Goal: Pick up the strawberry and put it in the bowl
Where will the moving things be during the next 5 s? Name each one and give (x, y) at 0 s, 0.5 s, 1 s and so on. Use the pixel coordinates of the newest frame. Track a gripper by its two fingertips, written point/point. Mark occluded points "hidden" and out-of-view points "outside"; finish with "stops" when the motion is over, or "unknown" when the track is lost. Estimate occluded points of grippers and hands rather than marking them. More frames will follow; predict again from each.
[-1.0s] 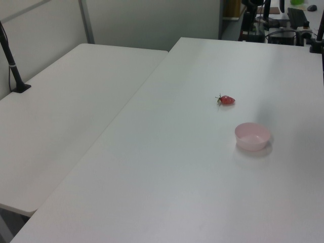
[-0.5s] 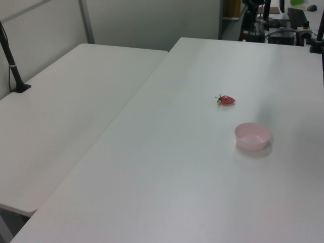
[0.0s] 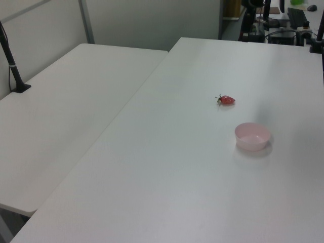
red strawberry: (227, 100) (227, 100) (227, 100) (227, 100) (227, 100) (227, 100) (226, 99) (225, 82) (245, 60) (251, 83) (257, 117)
gripper: (249, 33)/(245, 42) (244, 48)/(242, 58) (231, 78)/(228, 88) (233, 88)/(231, 98) (230, 93)/(229, 102) (229, 98)/(229, 104) (229, 98)/(228, 103) (228, 81)/(227, 86) (248, 53)/(250, 58) (250, 85)/(253, 90) (262, 114)/(266, 120)

